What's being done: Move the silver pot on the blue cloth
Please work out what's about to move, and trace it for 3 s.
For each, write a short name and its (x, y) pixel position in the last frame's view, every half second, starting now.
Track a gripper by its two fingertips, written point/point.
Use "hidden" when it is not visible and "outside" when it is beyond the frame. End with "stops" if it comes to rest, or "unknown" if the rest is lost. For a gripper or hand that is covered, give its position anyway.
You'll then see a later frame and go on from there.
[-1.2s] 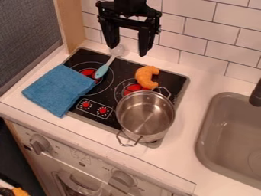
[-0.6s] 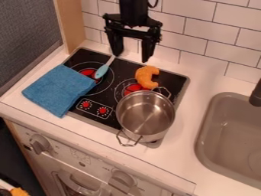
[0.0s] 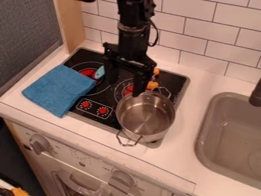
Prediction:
silver pot: (146, 117) (146, 117) (146, 117) (124, 97) (102, 78) (75, 72) (58, 79)
black robot gripper: (112, 83)/(136, 96) (105, 98)/(129, 112) (109, 112)/(131, 124) (89, 96)/(105, 104) (68, 80)/(79, 84) (44, 77)/(53, 79) (28, 82)/(39, 82)

